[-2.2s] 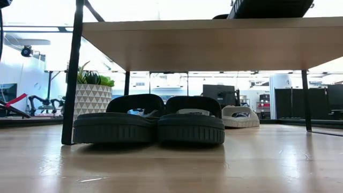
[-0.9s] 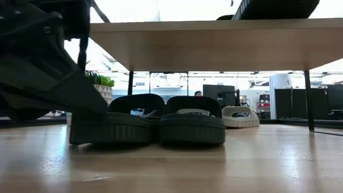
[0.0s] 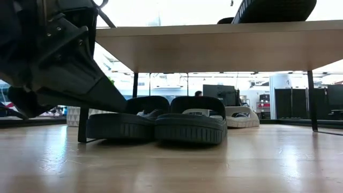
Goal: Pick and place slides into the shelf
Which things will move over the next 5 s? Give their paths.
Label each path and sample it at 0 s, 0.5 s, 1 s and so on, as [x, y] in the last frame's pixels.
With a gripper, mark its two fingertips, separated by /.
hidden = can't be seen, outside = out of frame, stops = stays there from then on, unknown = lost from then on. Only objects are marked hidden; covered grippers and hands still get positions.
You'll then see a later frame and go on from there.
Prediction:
wooden shelf with black metal frame: [218, 57] [218, 57] [218, 57] [218, 57] [217, 57] [214, 54] [211, 53] stops
left gripper: [129, 109]/[123, 112] [68, 22]/[62, 26] [62, 63]/[58, 66] [87, 79]/[84, 83] [103, 76]/[100, 80] [92, 73]/[89, 77] [80, 44]/[77, 47] [73, 12]/[70, 14] outside outside [125, 19]/[122, 21]

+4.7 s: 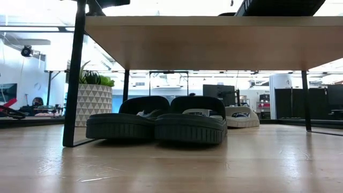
black slide sandal: [153, 117] [153, 117] [153, 117] [153, 117] [153, 117] [152, 117] [153, 105] [156, 86] [158, 67] [166, 41] [175, 13]
left gripper: [130, 1]/[128, 4] [121, 35]/[117, 36] [144, 60]/[140, 61] [160, 87]/[157, 87] [157, 108]/[151, 108] [155, 114]/[150, 114] [154, 101]/[151, 101] [156, 81]/[152, 81] [158, 60]/[154, 60] outside outside
right gripper: outside [201, 12]/[205, 13] outside outside [230, 5]/[234, 6] stops

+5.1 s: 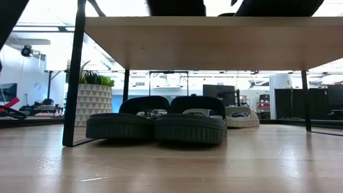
black slide sandal: [272, 10] [267, 12] [266, 12] [266, 12] [266, 12] [265, 12] [264, 13] [263, 13] [269, 13] [277, 13] [284, 13]
black slide sandal: [176, 8] [180, 10] [183, 11] [176, 12] [176, 12] [179, 12] [194, 13] [197, 13] [195, 13] [193, 13] [190, 13]
left gripper: outside outside outside outside outside [135, 13]/[128, 15] [137, 24]/[131, 25] [139, 28]/[134, 30] [139, 32]/[133, 33] [146, 32]/[140, 33] [148, 32]/[143, 33]
right gripper: [230, 5]/[234, 6] outside outside outside outside [316, 12]/[322, 13] [325, 13]/[332, 14] [306, 23]/[314, 24] [267, 23]/[274, 24] [256, 23]/[262, 24] [266, 19]/[272, 20]

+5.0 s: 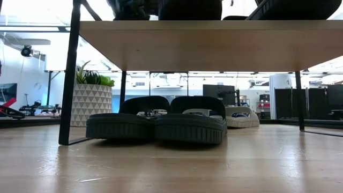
black slide sandal: [190, 13] [191, 12] [197, 12] stops
beige slide sandal: [240, 117] [240, 117] [240, 117] [240, 117] [240, 117] [240, 117] [240, 117] [240, 117] [238, 115] [238, 110] hidden
left gripper: [148, 32]/[143, 33] [155, 27]/[149, 29] [160, 25]/[155, 27] [149, 16]/[145, 18] [151, 15]/[146, 17] [142, 28]/[137, 29] [133, 39]/[129, 40] [129, 46]/[125, 47] stops
right gripper: [266, 19]/[272, 20] outside outside outside outside [245, 51]/[250, 51] [246, 93]/[252, 92] [241, 107]/[245, 107] [238, 112]/[241, 112] [237, 107]/[241, 107] outside

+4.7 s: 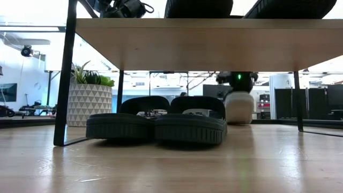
beige slide sandal: [238, 108] hidden hidden hidden hidden hidden hidden [340, 127] [340, 128] [339, 129] [336, 126]
left gripper: [128, 49]/[123, 50] [129, 48]/[125, 49] [133, 44]/[129, 46] [137, 41]/[132, 42] stops

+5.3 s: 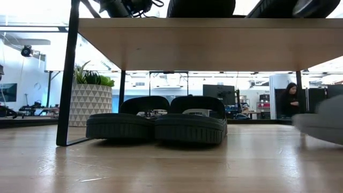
beige slide sandal: [332, 121] [313, 121] [308, 121] stops
left gripper: [137, 41]/[133, 42] [137, 41]/[133, 42] [139, 40]/[134, 41] [140, 40]/[136, 41] [139, 50]/[135, 51] [136, 67]/[133, 68] [137, 79]/[134, 80] [137, 85]/[135, 86] stops
right gripper: outside outside outside outside outside [220, 52]/[224, 52] [204, 76]/[208, 76] [197, 94]/[202, 95] [196, 106]/[202, 107] [195, 112]/[199, 112] [196, 111]/[199, 111]

